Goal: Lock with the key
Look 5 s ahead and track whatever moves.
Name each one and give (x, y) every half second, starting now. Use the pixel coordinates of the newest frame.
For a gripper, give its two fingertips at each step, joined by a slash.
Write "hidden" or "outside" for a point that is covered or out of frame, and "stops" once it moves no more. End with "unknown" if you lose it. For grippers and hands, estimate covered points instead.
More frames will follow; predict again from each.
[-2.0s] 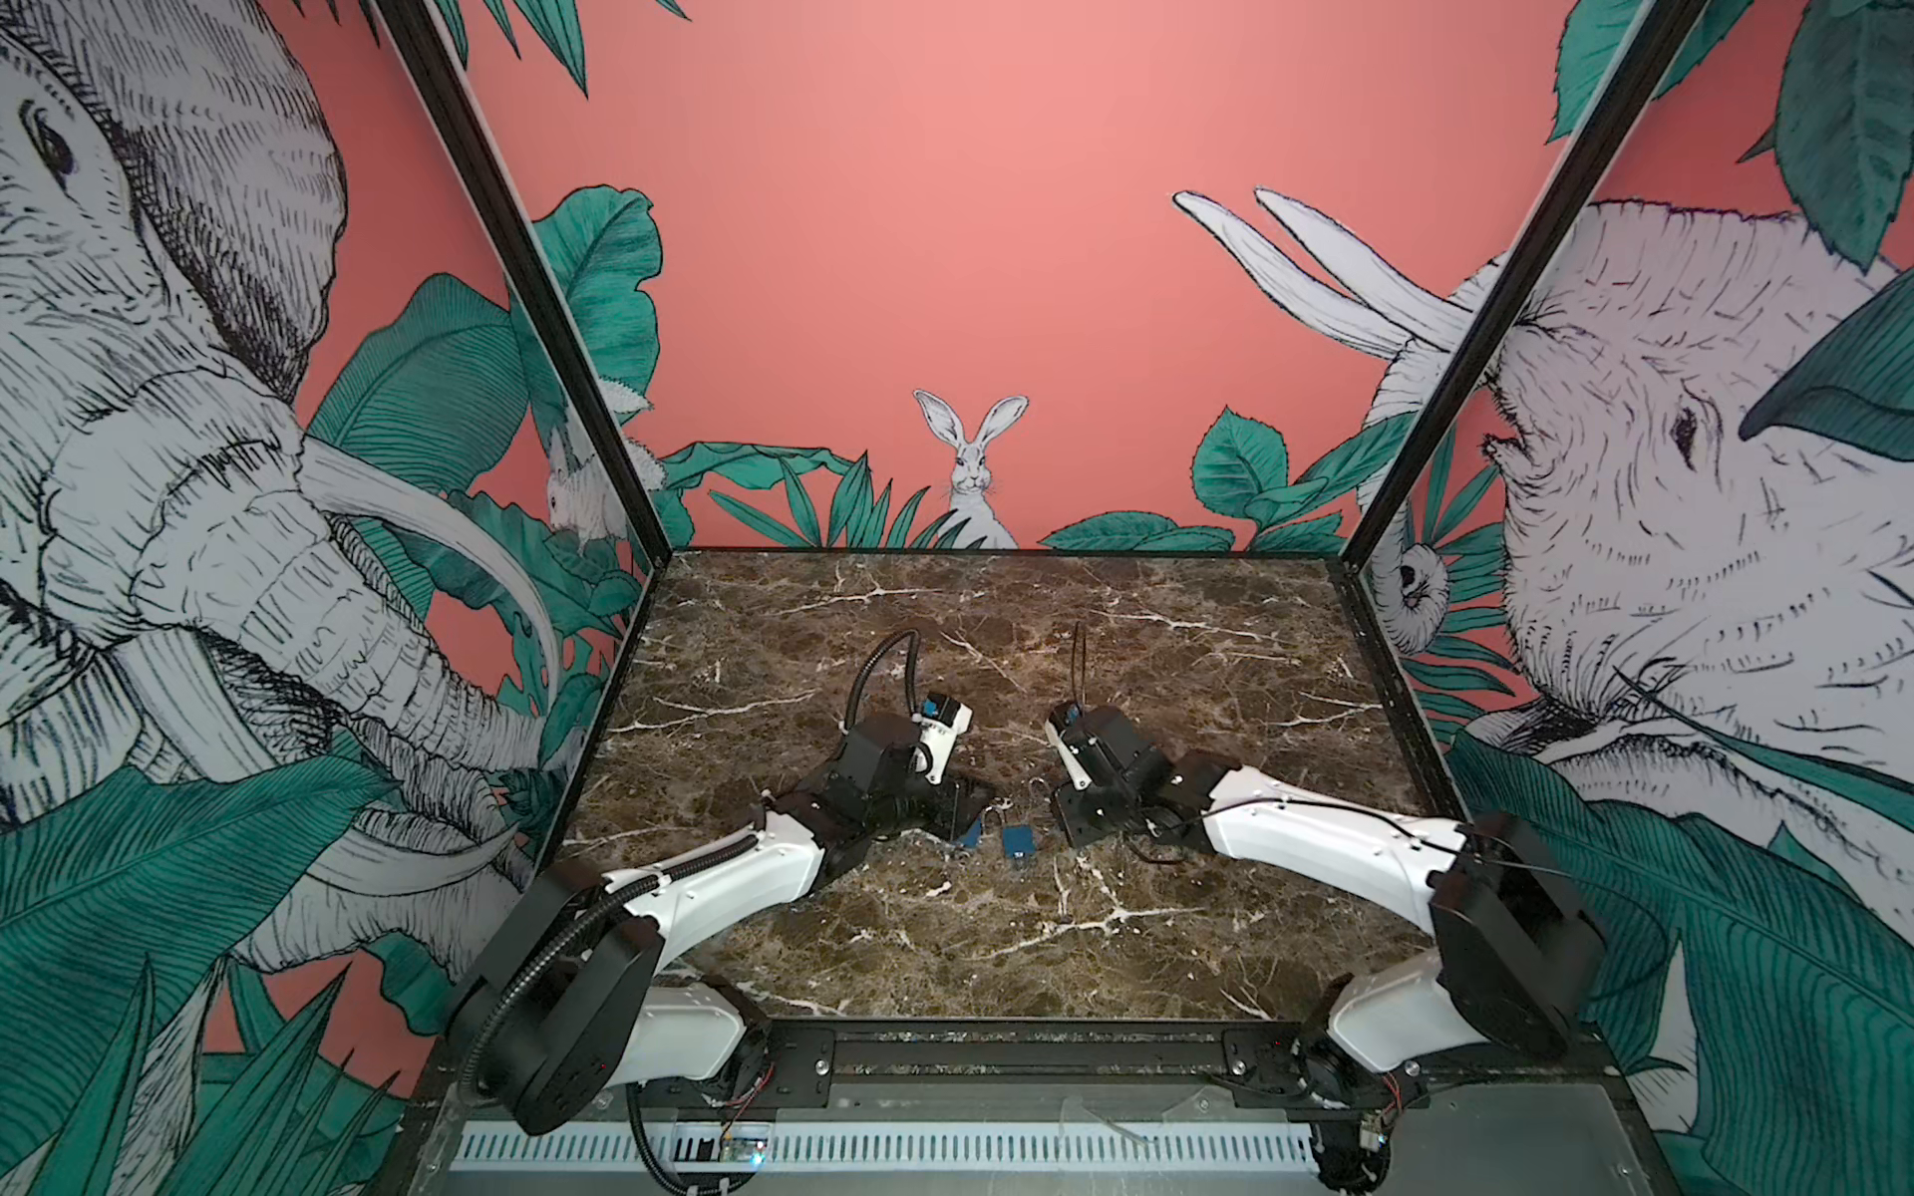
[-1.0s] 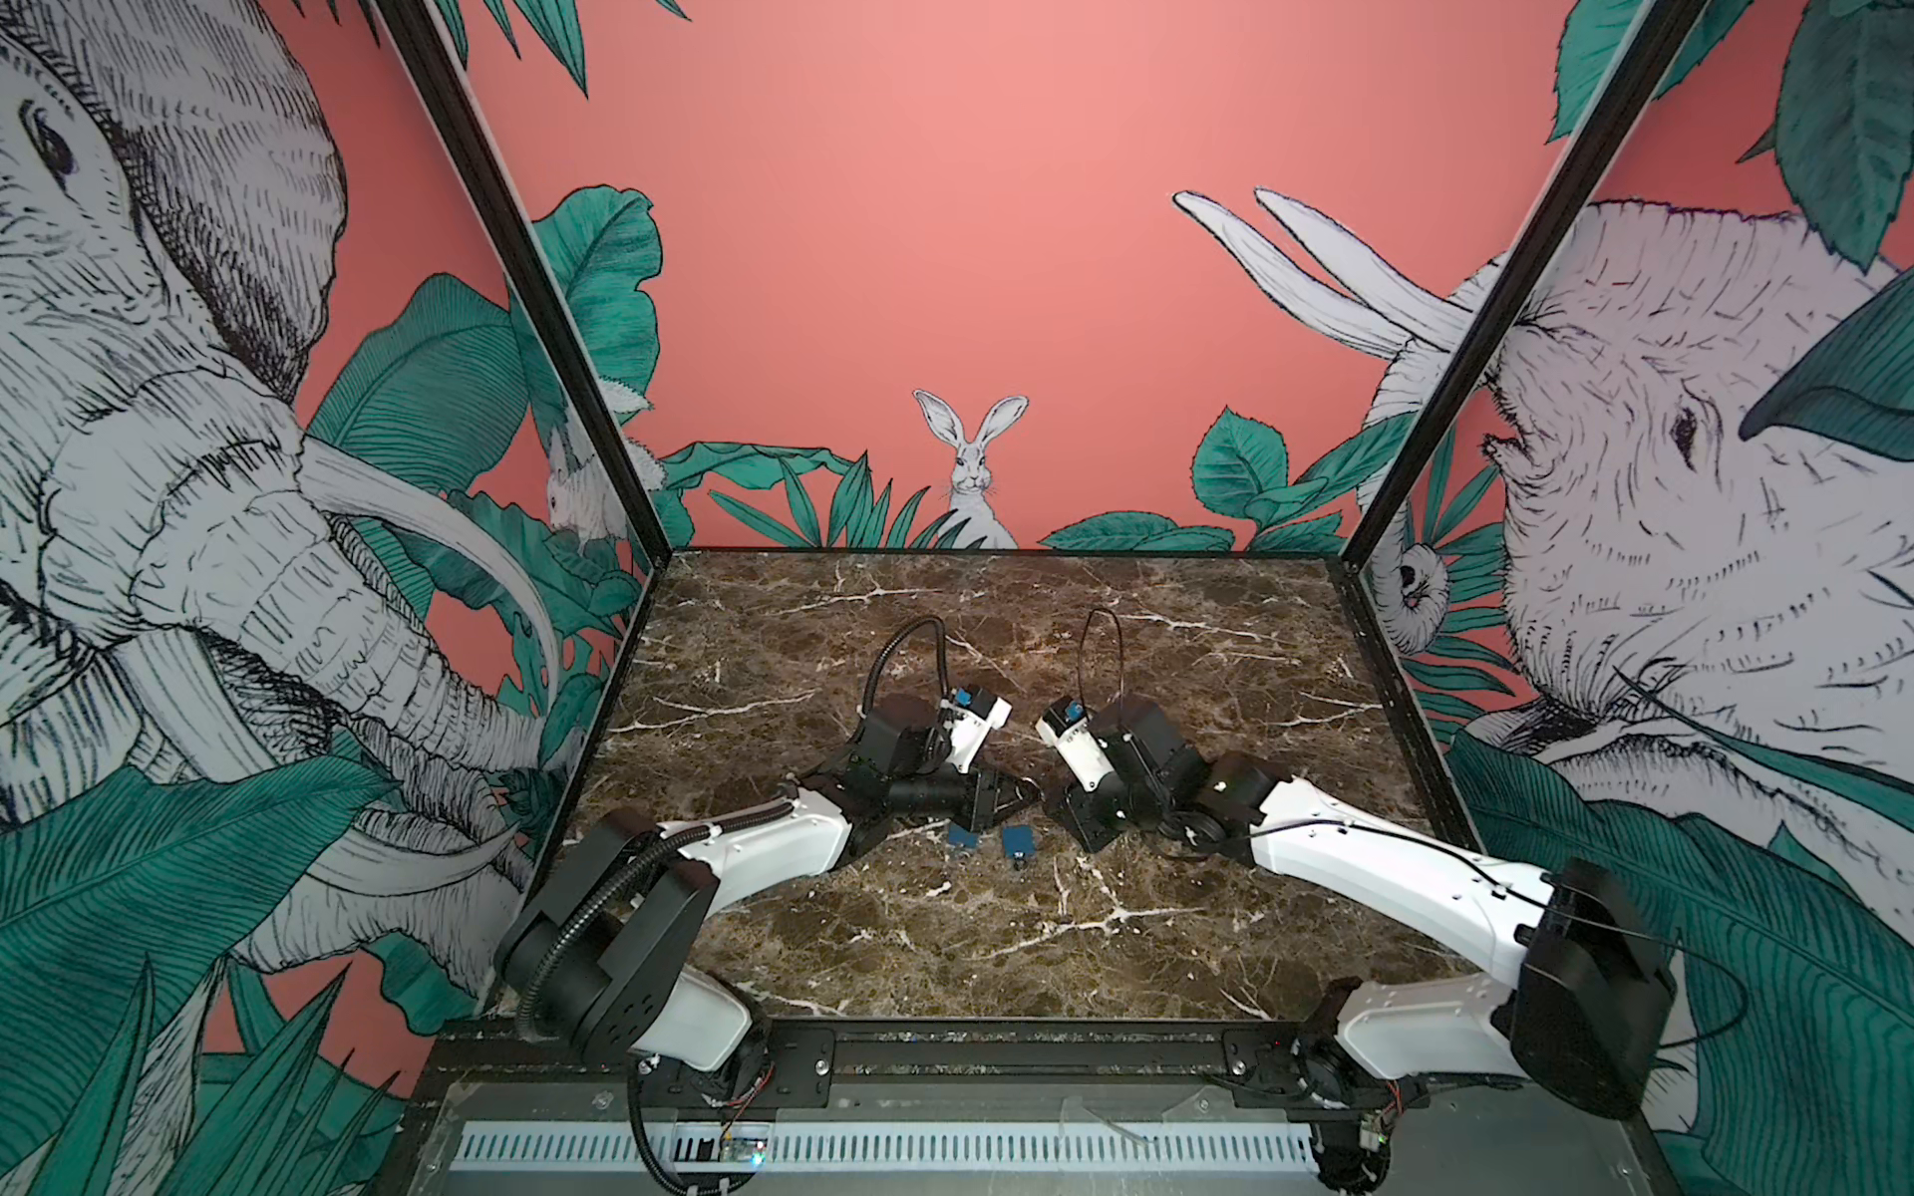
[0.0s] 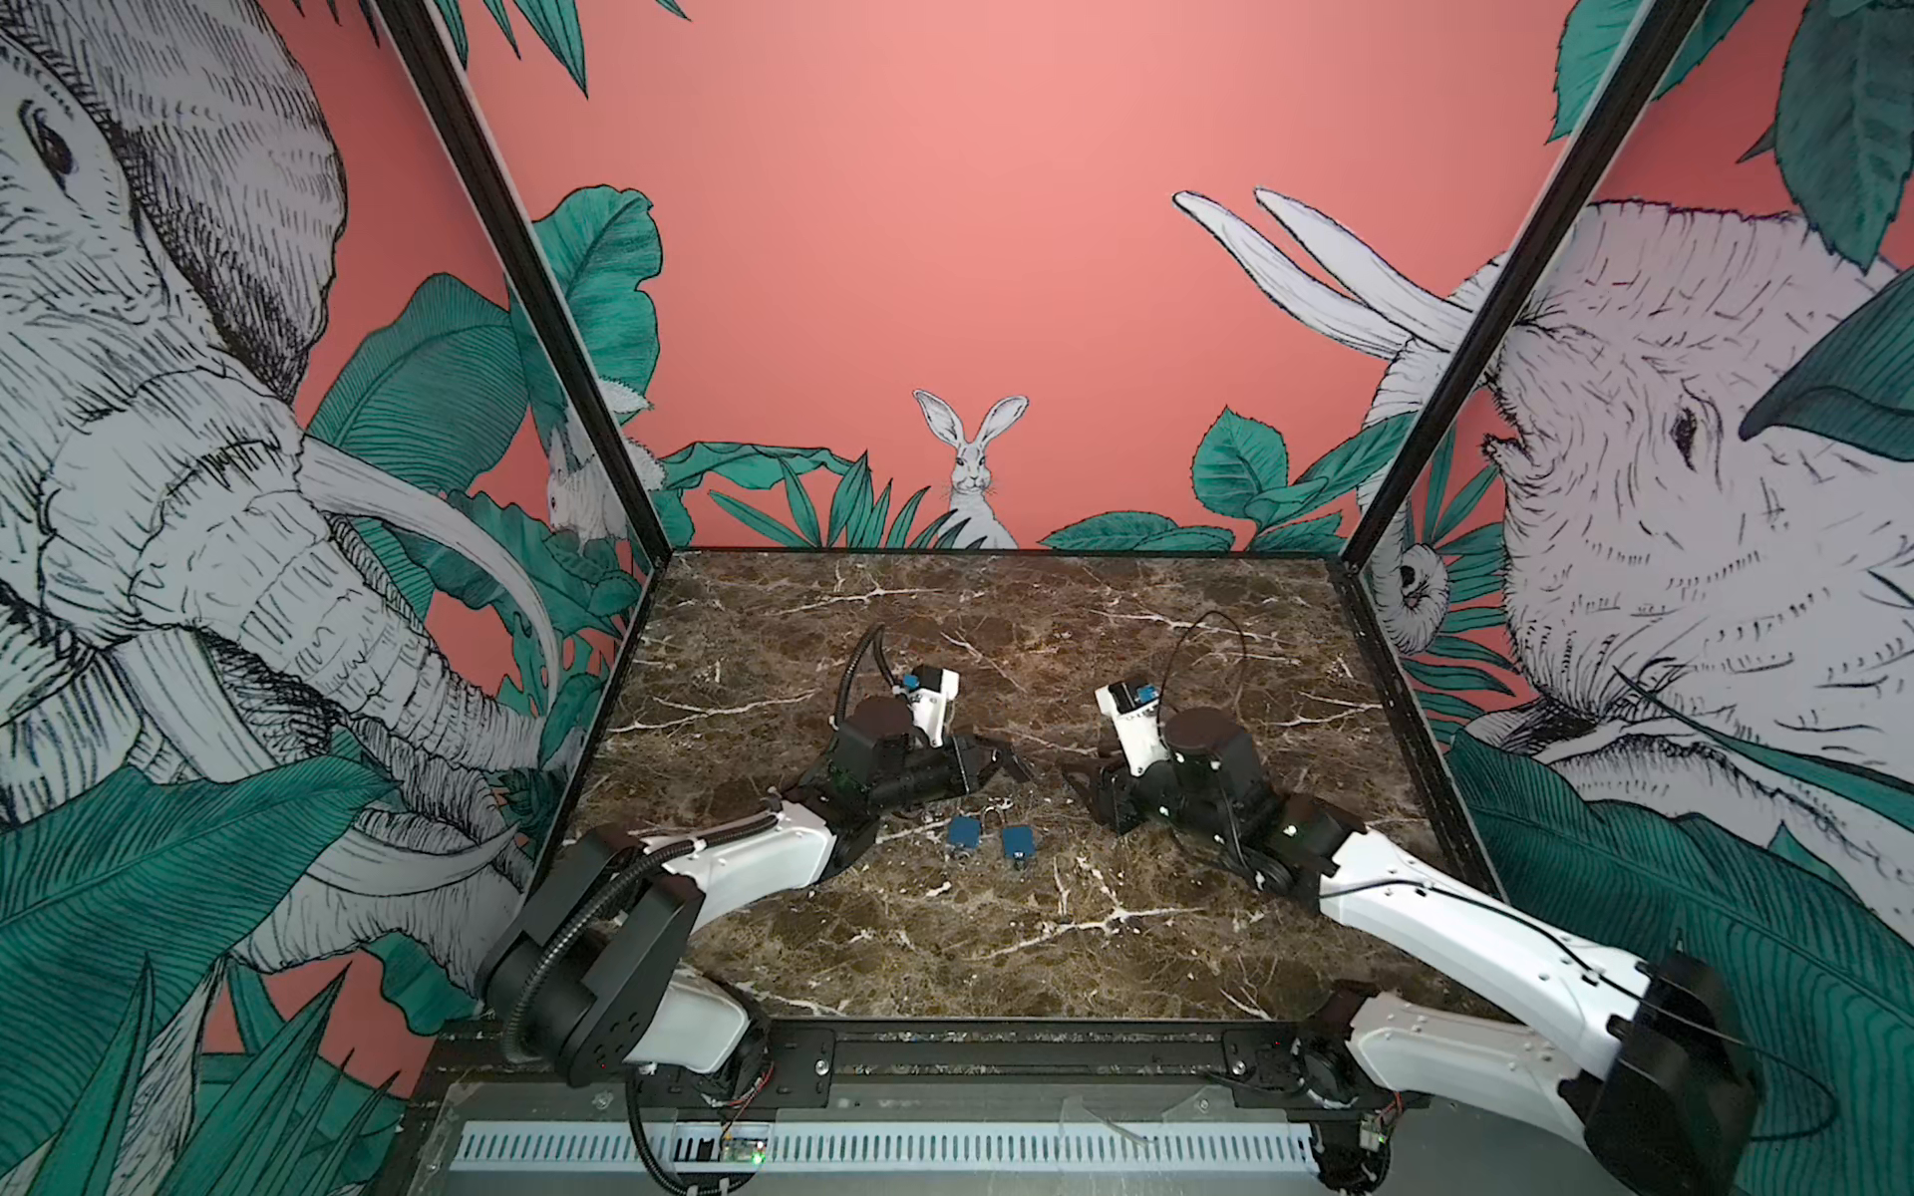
small black padlock: (1014, 765) (1008, 721) (1011, 713) (1011, 708) (1012, 705) (1015, 703) (1020, 703) (1041, 715) (1066, 759) stops
robot's left gripper: (1010, 749)/(1012, 748) (1000, 707)/(1001, 706) (1001, 699)/(1002, 698) (1004, 693)/(1004, 692) (1007, 691)/(1007, 690) (1008, 691)/(1009, 690) (1011, 690)/(1012, 689) (1001, 698)/(1011, 693) (1002, 710)/(1010, 712) (1029, 746)/(1033, 750) (1035, 750)/(1037, 752)
robot's right gripper: (1063, 769)/(1094, 752) (1041, 744)/(1064, 722) (1025, 730)/(1041, 713) (1017, 726)/(1029, 713) (1017, 725)/(1030, 712) (1021, 720)/(1032, 709) (1025, 718)/(1031, 712) (1051, 705)/(1055, 701) (1080, 775)/(1082, 772) stops

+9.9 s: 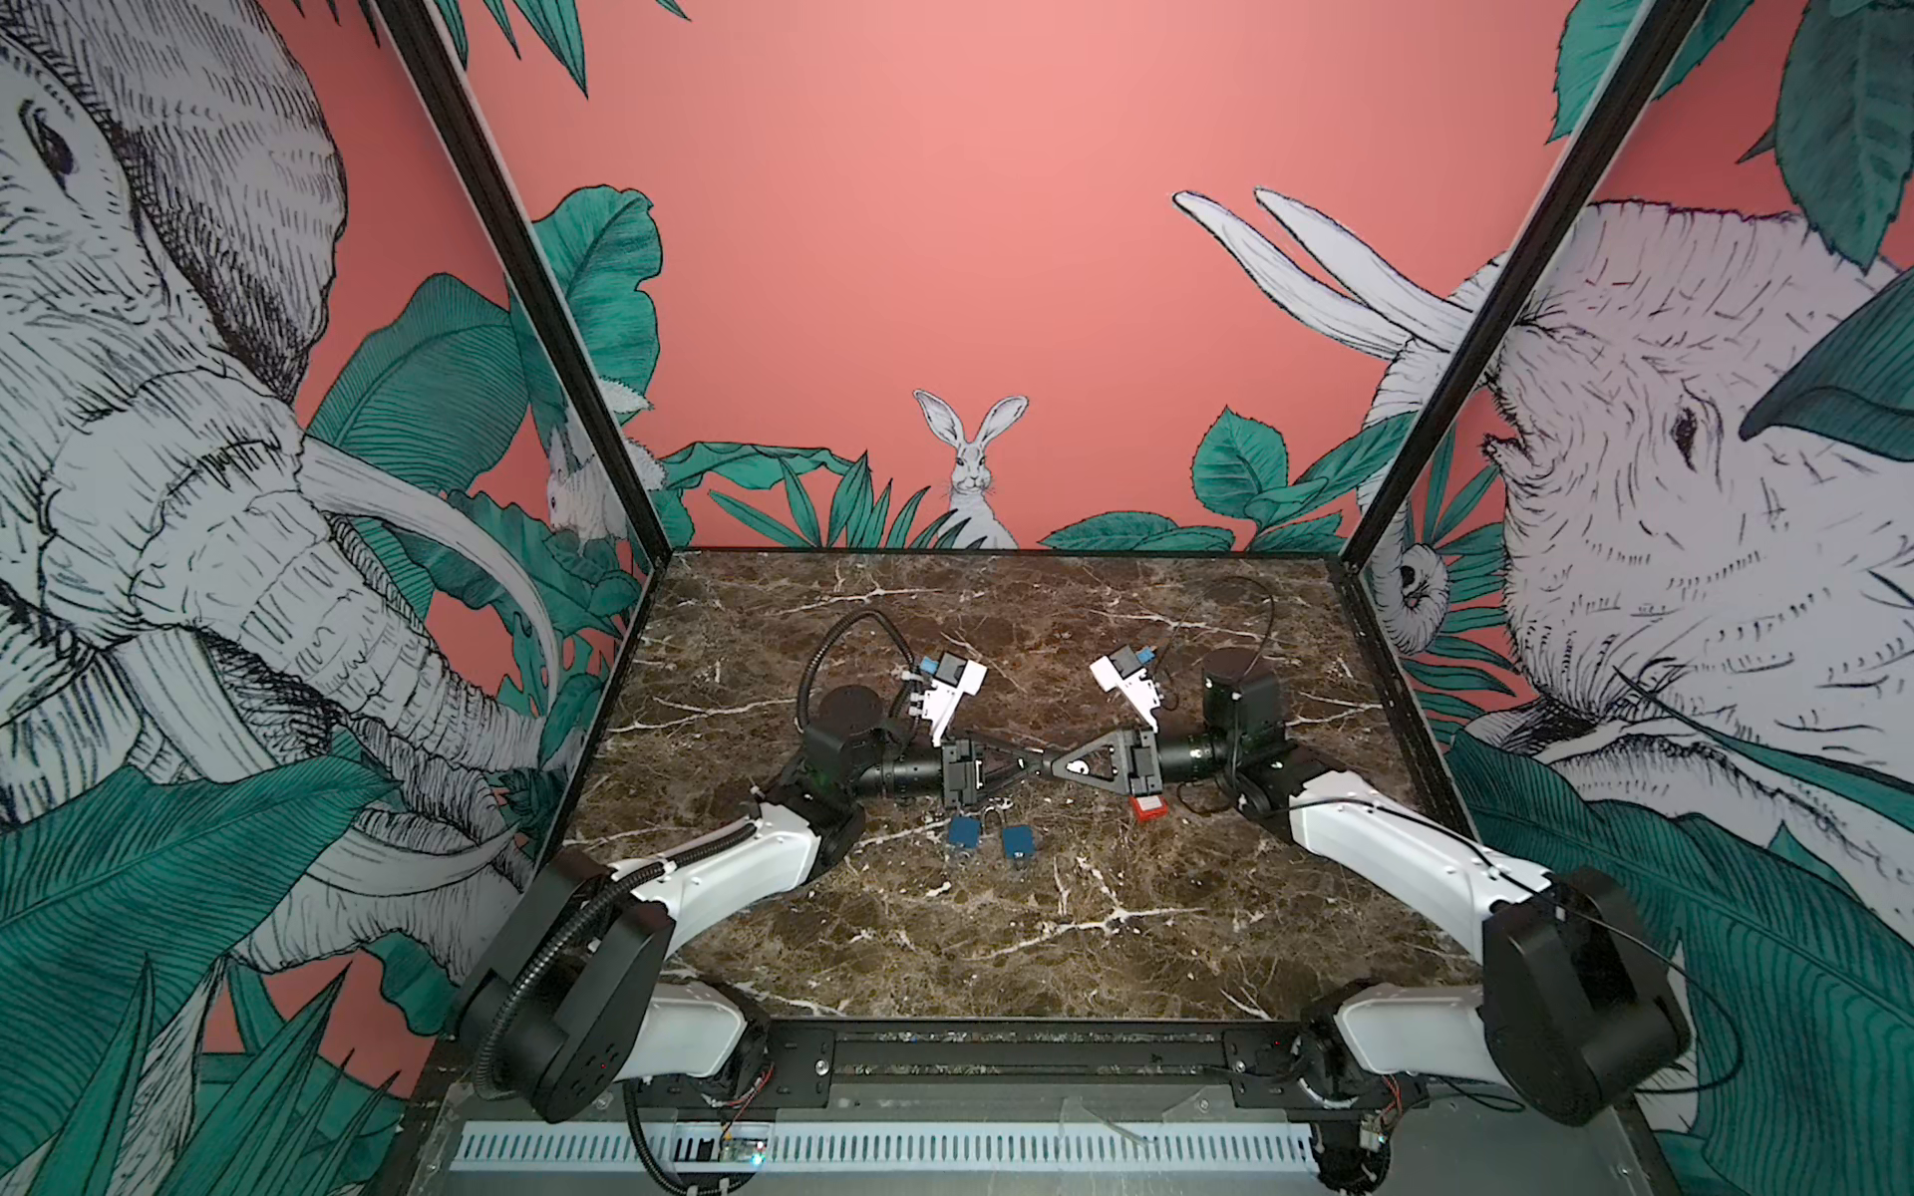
robot's right gripper: (1053, 770)/(1053, 769) (1049, 772)/(1049, 770) (1051, 775)/(1051, 773) (1052, 748)/(1056, 745) stops

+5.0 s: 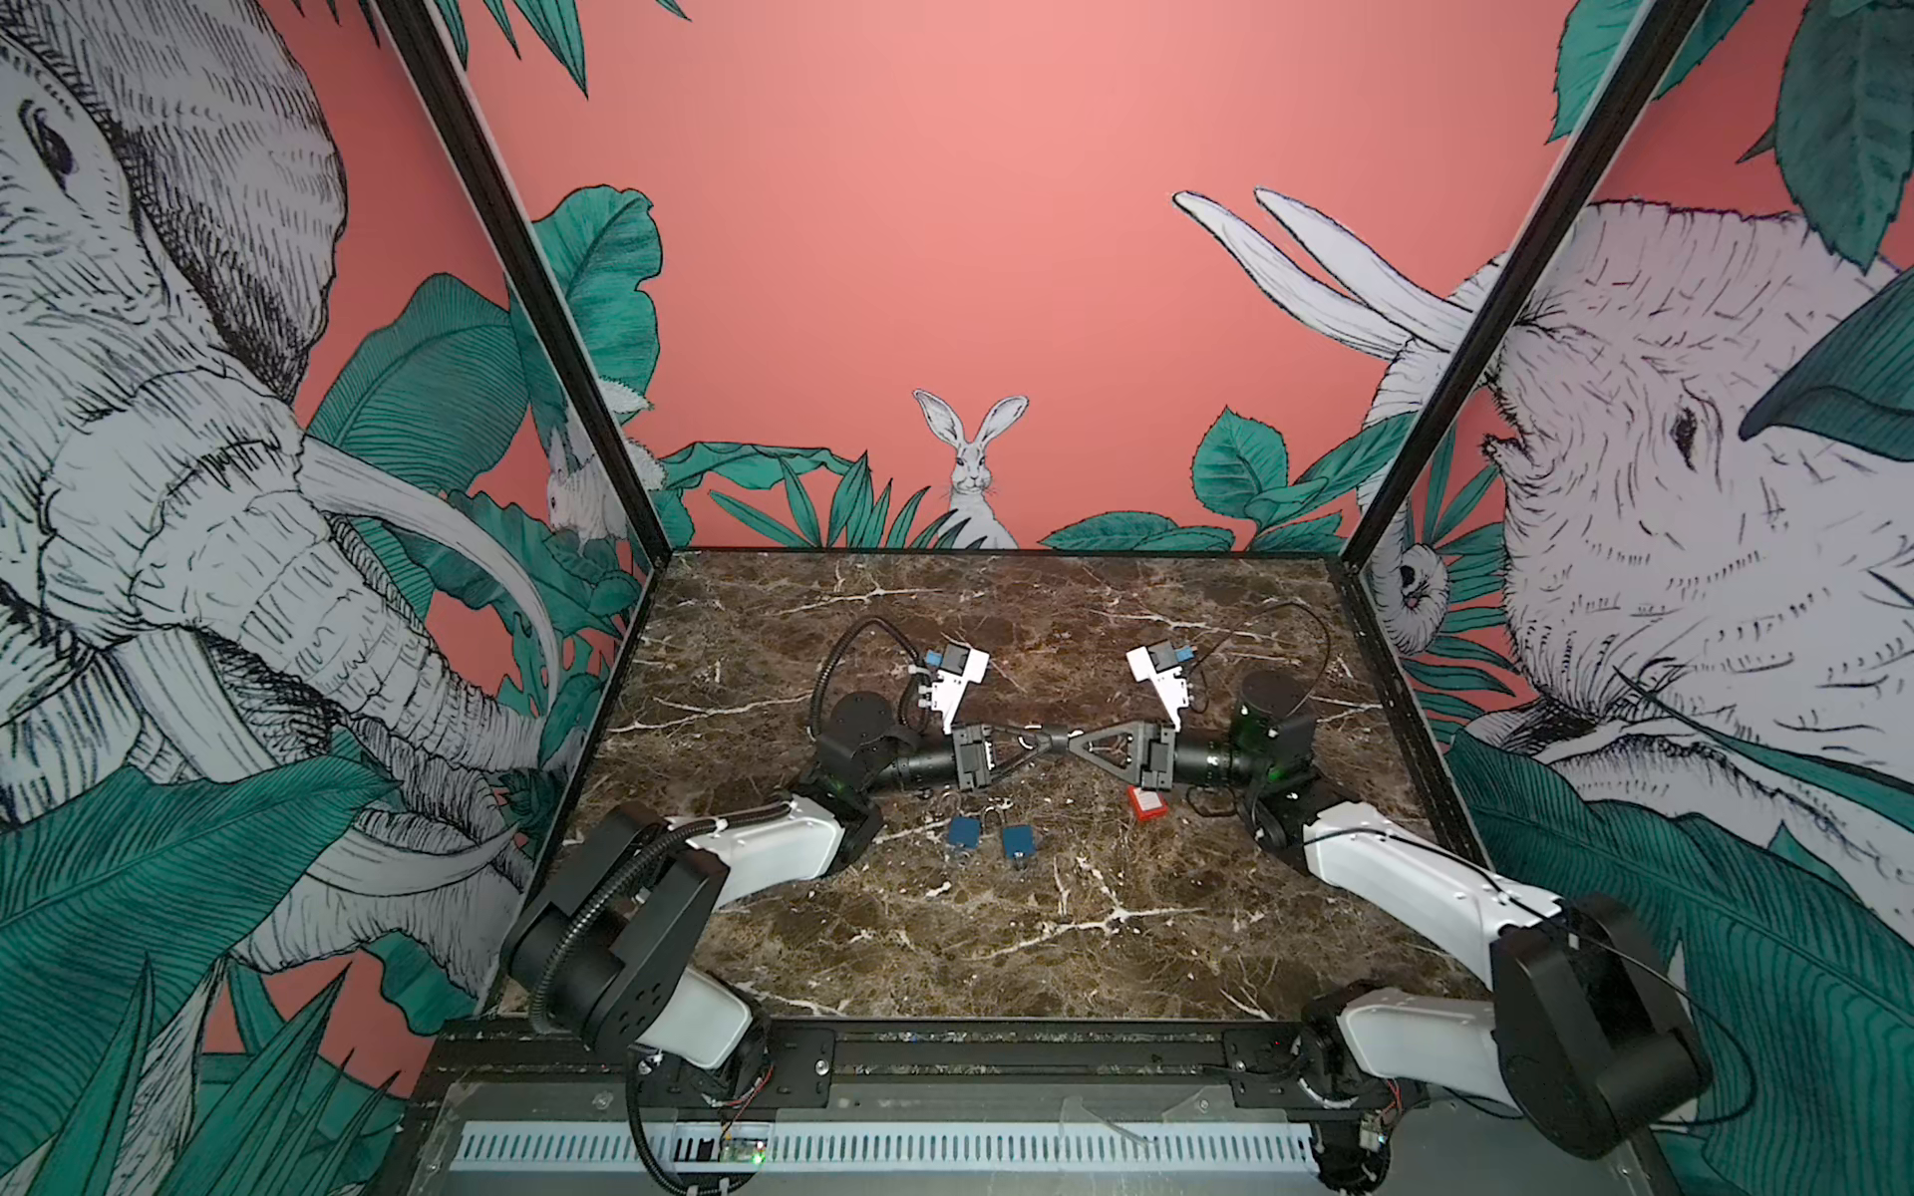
small black padlock: (1053, 739) (1050, 739) (1045, 741) (1046, 744) (1043, 751) (1041, 754) (1041, 756) (1057, 766) (1081, 790) stops
robot's left gripper: (1049, 743)/(1051, 744) (1046, 743)/(1047, 744) (1040, 739)/(1042, 740) (1038, 743)/(1042, 744) (1035, 756)/(1040, 757) (1035, 756)/(1039, 758) (1035, 757)/(1039, 759) (1045, 768)/(1050, 771) (1084, 788)/(1087, 793) (1081, 813)/(1083, 817) (1089, 789)/(1095, 801)
robot's right gripper: (1069, 745)/(1069, 745) (1075, 748)/(1076, 748) (1104, 744)/(1104, 744) (1113, 786)/(1114, 787) (1108, 777)/(1109, 778) (1107, 785)/(1108, 786) (1110, 788)/(1116, 792) (1126, 763)/(1133, 766) (1159, 761)/(1167, 764) (1163, 772)/(1171, 776) (1163, 777)/(1172, 781)

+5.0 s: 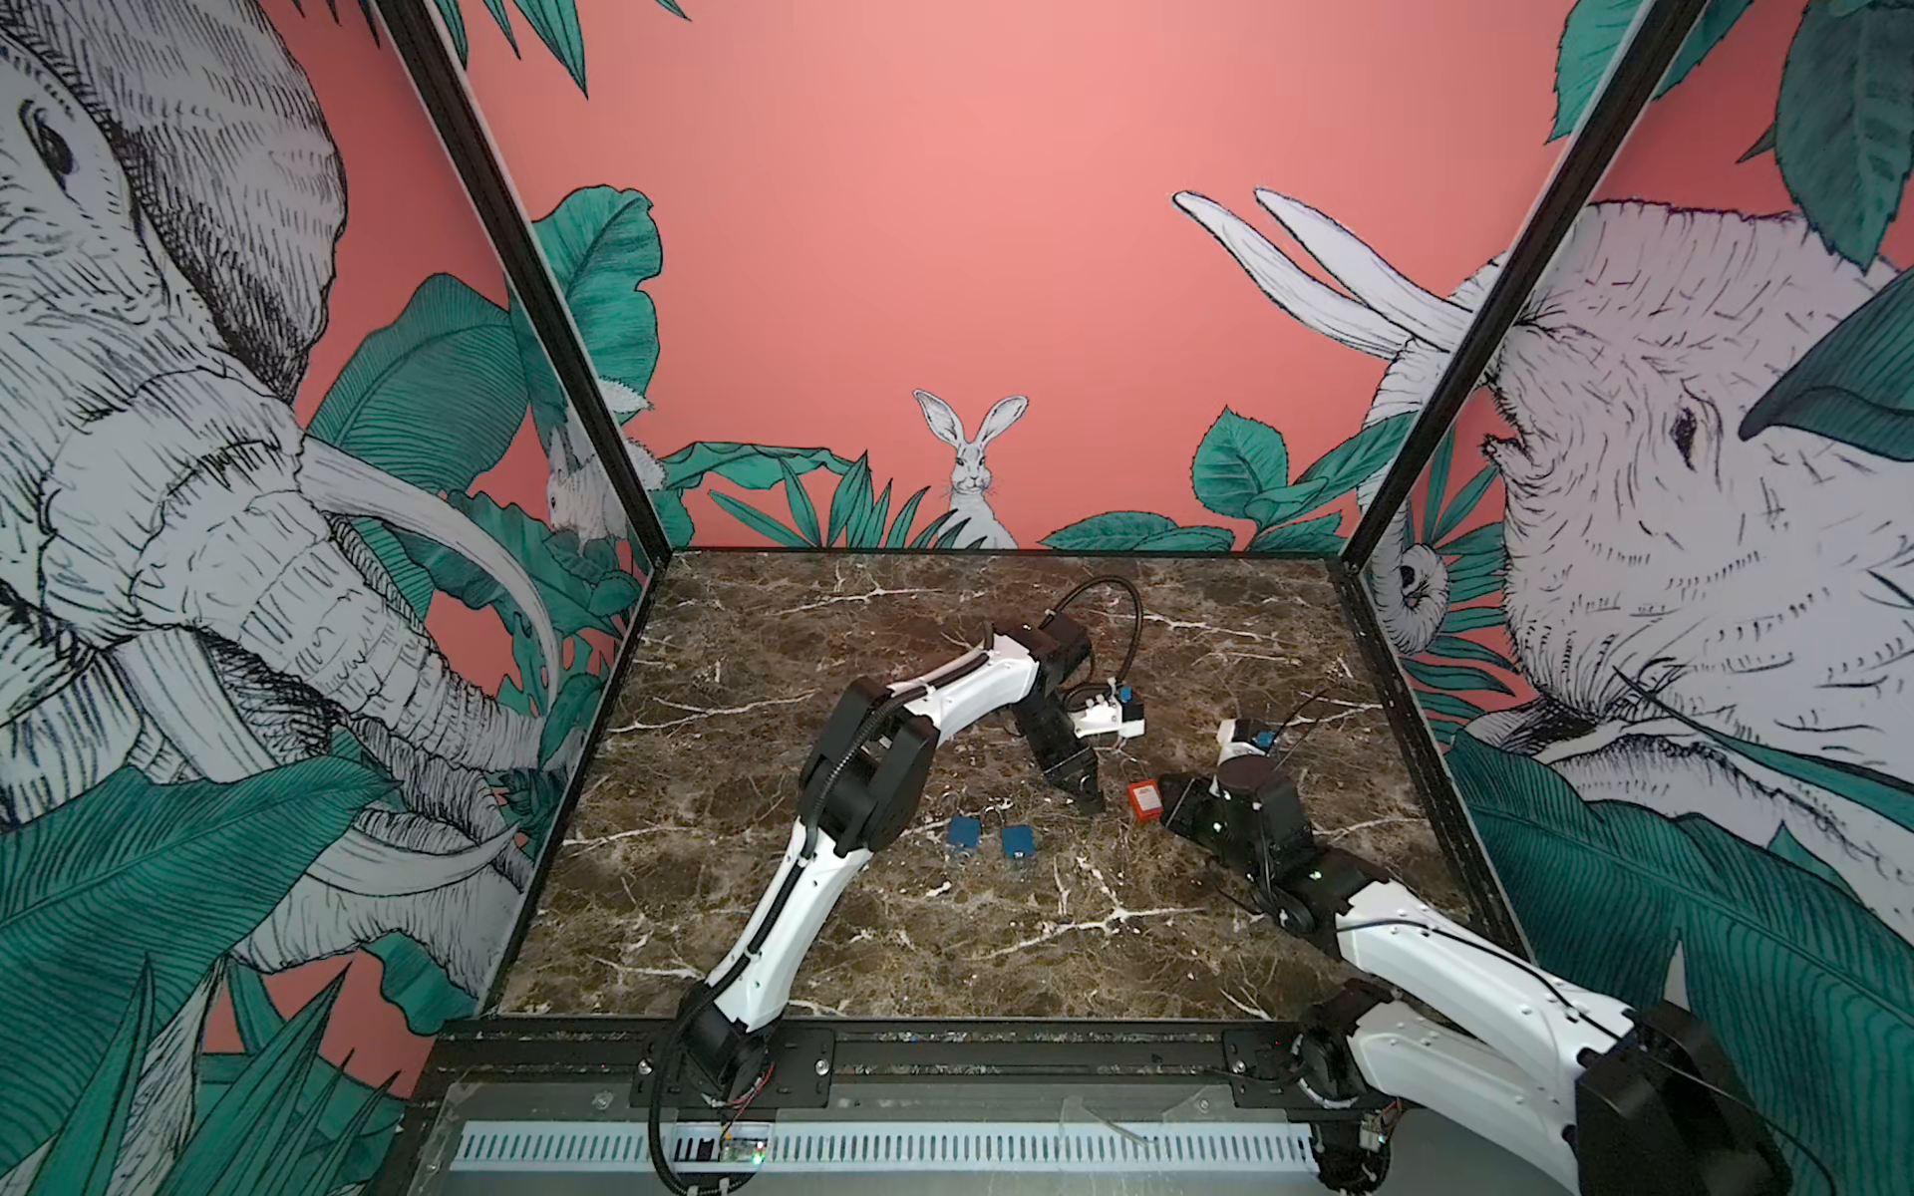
robot's left gripper: (1089, 789)/(1095, 801) (1083, 754)/(1093, 771) (1008, 669)/(1030, 683) (943, 785)/(982, 801) (890, 794)/(941, 802) (891, 790)/(940, 794) (892, 791)/(940, 795) (892, 794)/(939, 799) (893, 797)/(940, 801) (899, 800)/(944, 805) (958, 772)/(997, 783)
robot's right gripper: (1163, 777)/(1172, 781) (1162, 773)/(1171, 777) (1118, 754)/(1134, 757) (1061, 828)/(1087, 823) (1018, 839)/(1054, 831) (1001, 831)/(1038, 822) (997, 841)/(1034, 830) (1000, 846)/(1034, 835) (1001, 847)/(1030, 839) (1021, 843)/(1045, 837) (1028, 824)/(1046, 807)

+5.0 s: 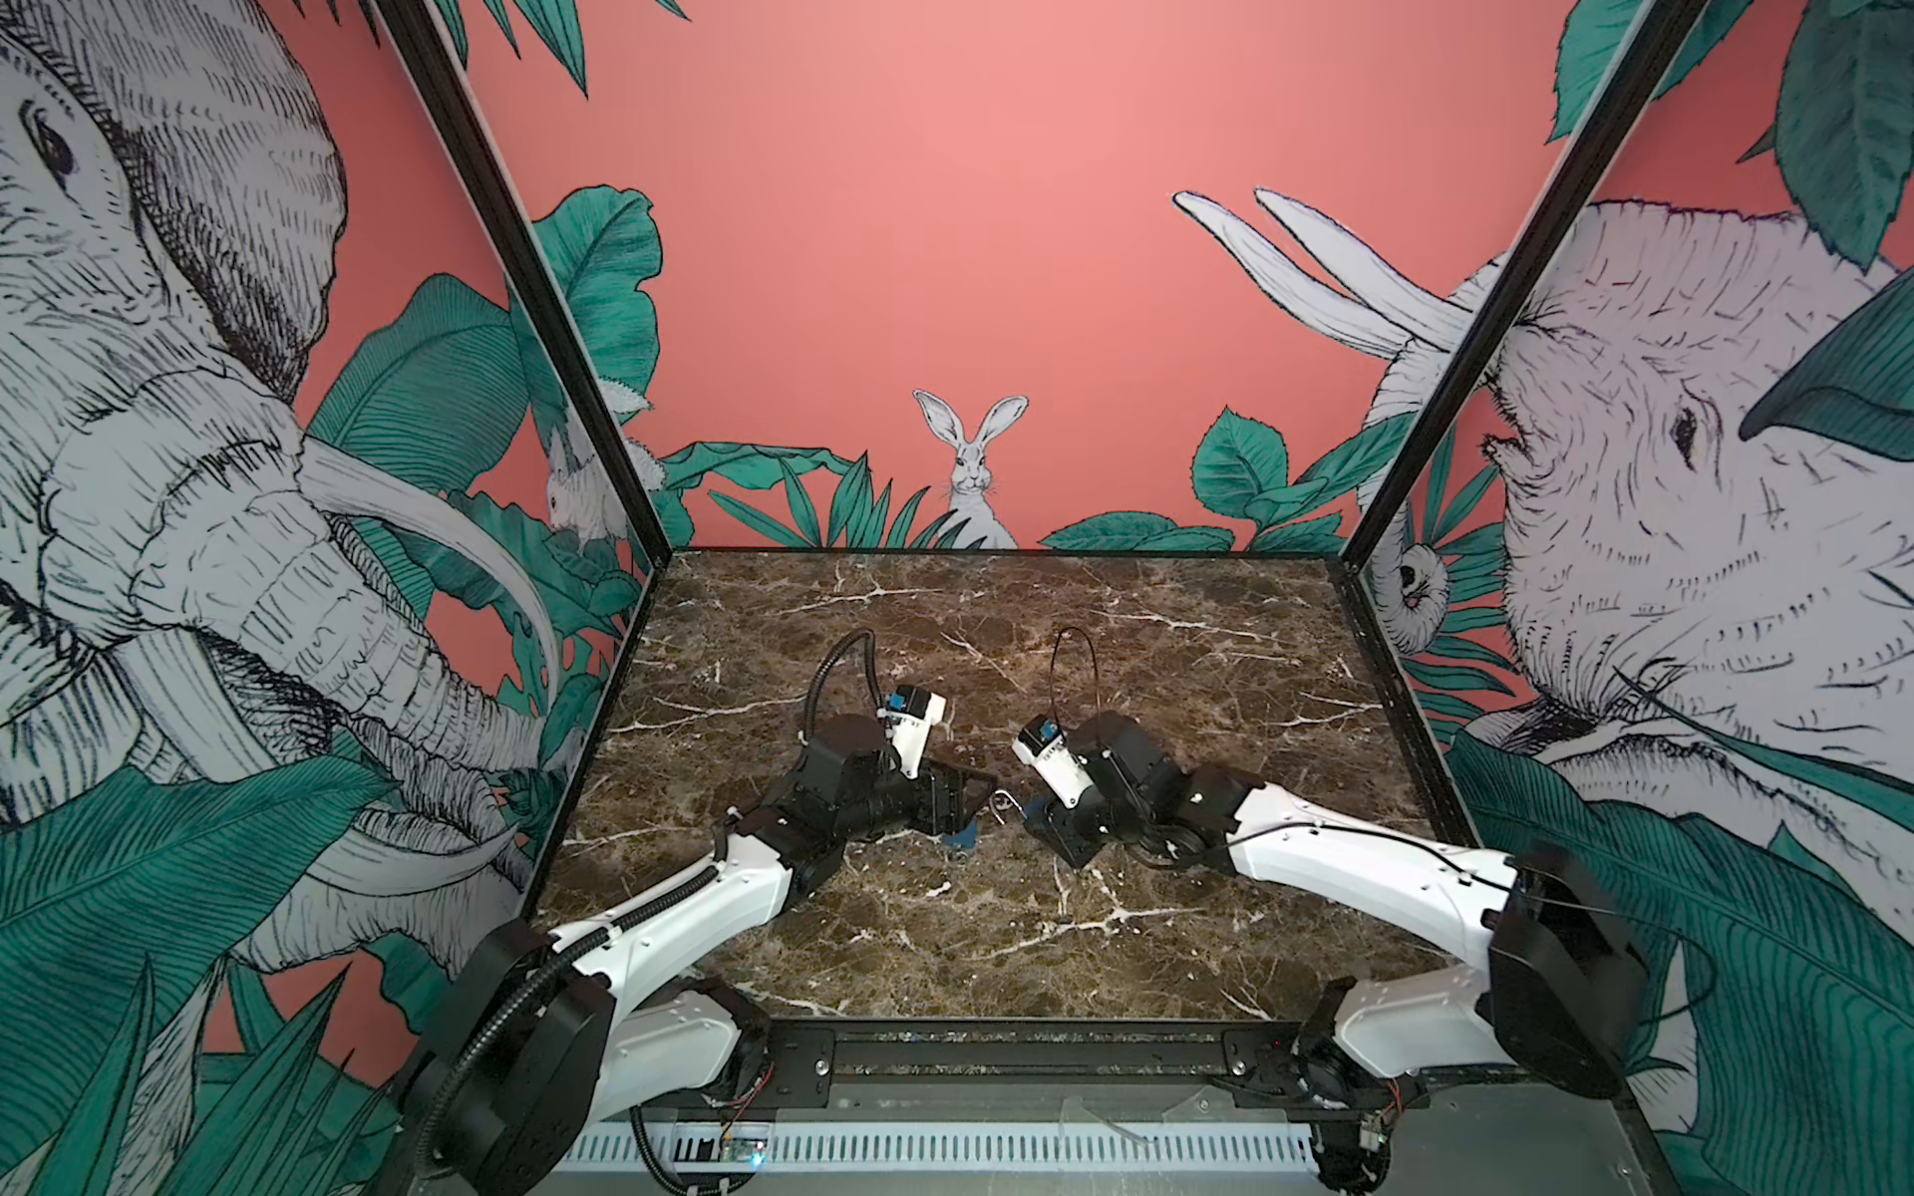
blue padlock: (1029, 810) (1033, 806) (1035, 802) (1035, 798) (1035, 797) (1026, 789) (1017, 727) (1019, 716) stops
robot's left gripper: (958, 771)/(997, 783) (998, 783)/(1023, 793) (1009, 788)/(1030, 795) (1019, 792)/(1035, 798) (1033, 794)/(1037, 795) (1023, 783)/(1028, 784) (1013, 718)/(1016, 717) (1018, 708)/(1019, 707) stops
robot's right gripper: (1028, 824)/(1046, 807) (1034, 825)/(1049, 804) (1031, 816)/(1046, 795) (1028, 818)/(1043, 796) (1024, 813)/(1039, 790) (1053, 757)/(1088, 734) (1077, 708)/(1090, 712) (1057, 713)/(1061, 714) (1037, 713)/(1041, 713) stops

